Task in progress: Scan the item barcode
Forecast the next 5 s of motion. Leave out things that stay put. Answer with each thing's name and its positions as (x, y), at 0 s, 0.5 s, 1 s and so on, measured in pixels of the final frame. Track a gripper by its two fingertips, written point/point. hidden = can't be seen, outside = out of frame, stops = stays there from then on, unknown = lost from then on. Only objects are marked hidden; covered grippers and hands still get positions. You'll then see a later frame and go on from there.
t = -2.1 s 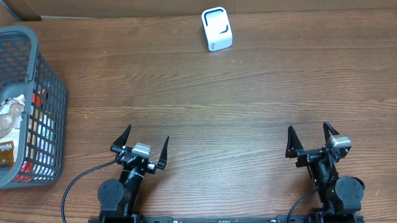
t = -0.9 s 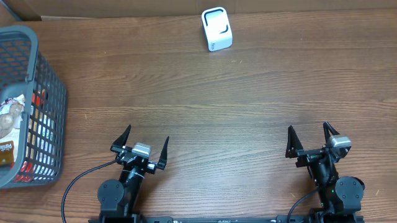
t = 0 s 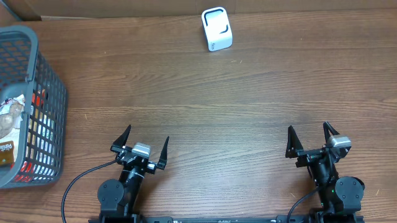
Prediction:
robot's left gripper: (133, 125)/(166, 136) (133, 125)/(166, 136) (133, 125)/(166, 136) (132, 125)/(165, 136) (121, 119)/(157, 127) (83, 56)/(127, 61) (51, 19)/(96, 11) outside outside/(2, 93) outside/(19, 102) (1, 122)/(28, 104)

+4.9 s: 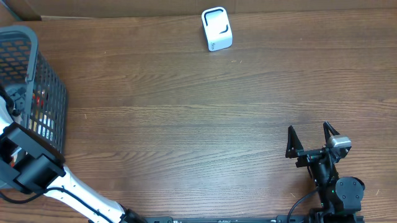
cream and brown snack pouch: (7, 130) (7, 129) (8, 125) (12, 112) stops
robot's left gripper: outside/(26, 103) (16, 111)/(18, 110) (13, 104)/(13, 103) outside outside/(2, 76) outside/(12, 92) outside/(25, 101) (12, 113)/(16, 111) (13, 109)/(13, 109) outside/(8, 97) (1, 117)/(22, 96)

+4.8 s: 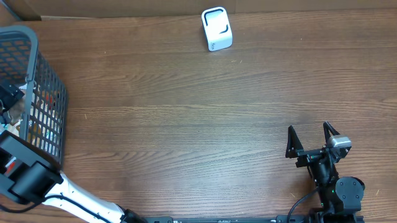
cream and brown snack pouch: (14, 114) (14, 112) (14, 110) (11, 79) (10, 45) (92, 44) (162, 71) (191, 100) (202, 118) (208, 128) (208, 128)
robot's left gripper: outside/(11, 89) (5, 115)/(23, 99) (15, 109)/(18, 106) outside outside outside (178, 52)/(182, 52) (193, 91)/(197, 91) (206, 103)/(221, 103) (190, 49)/(217, 49) (47, 20)/(78, 0)

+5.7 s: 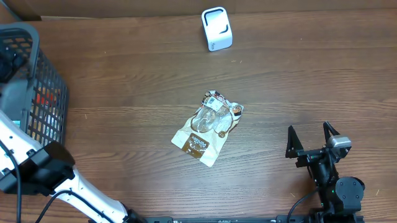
orange-ended spaghetti packet: (32, 133) (32, 133) (32, 133) (32, 133) (32, 133) (30, 132) (27, 131) (22, 125) (3, 88) (9, 73) (136, 70)
robot's left gripper: outside/(18, 58) outside outside/(12, 106) (6, 136)/(36, 121) (8, 136)/(38, 126) (15, 137)/(42, 128) (27, 128)/(31, 126) (25, 123)/(27, 121) outside outside (141, 59)/(144, 59)

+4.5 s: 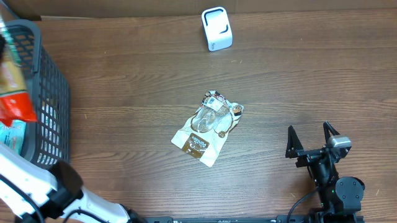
cream and brown snack pouch: (208, 128) (208, 128) (208, 128) (220, 126) (226, 128) (230, 128) (234, 128) stops
orange-ended spaghetti packet: (9, 73) (136, 70) (180, 111) (193, 114) (197, 117) (196, 126) stops
robot's left gripper: outside (141, 59)/(144, 59) (183, 105)/(185, 105) (195, 111)/(197, 111) (209, 114)/(211, 113) (187, 121)/(209, 114) (159, 58)/(191, 54) (23, 69)/(55, 43) outside/(4, 92) (20, 128)/(41, 105) (42, 137)/(58, 120)

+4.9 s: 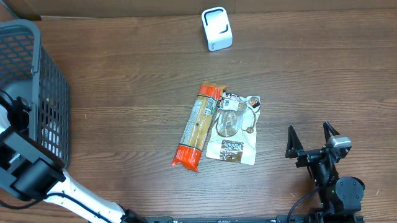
white tube with gold cap: (48, 132) (46, 128) (51, 110) (70, 65) (140, 74) (178, 110) (181, 114) stops
robot's left gripper: (39, 137)/(57, 117) (47, 126)/(47, 126) (10, 86)/(10, 86) outside (148, 62)/(148, 62) (179, 101)/(186, 101) (160, 87)/(189, 84) (5, 51)/(42, 25) outside outside/(22, 113) outside/(26, 120)

